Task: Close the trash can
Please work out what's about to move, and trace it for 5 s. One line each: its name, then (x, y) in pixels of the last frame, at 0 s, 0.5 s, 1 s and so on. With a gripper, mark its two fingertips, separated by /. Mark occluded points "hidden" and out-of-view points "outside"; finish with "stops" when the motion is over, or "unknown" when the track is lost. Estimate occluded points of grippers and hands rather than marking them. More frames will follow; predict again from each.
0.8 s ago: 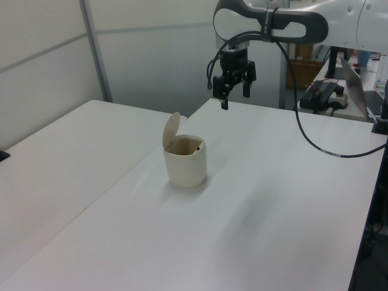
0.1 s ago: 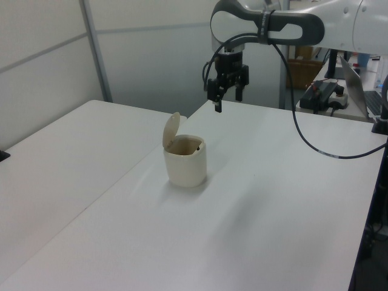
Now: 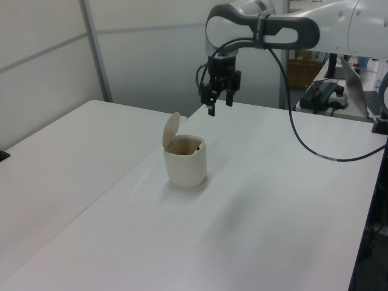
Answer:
cream trash can lid: (171, 130) (171, 130) (171, 130) (173, 131) (177, 134) (182, 140) (184, 144) stops
gripper: (230, 106)/(213, 115) (191, 113)/(177, 119) (170, 105)/(168, 106) (165, 115)/(165, 115) (179, 131)/(178, 131) (185, 142)/(185, 143) (192, 150)/(192, 150) (192, 151)/(192, 151) (189, 148)/(187, 149) (195, 122)/(180, 128) (215, 123)/(195, 134)

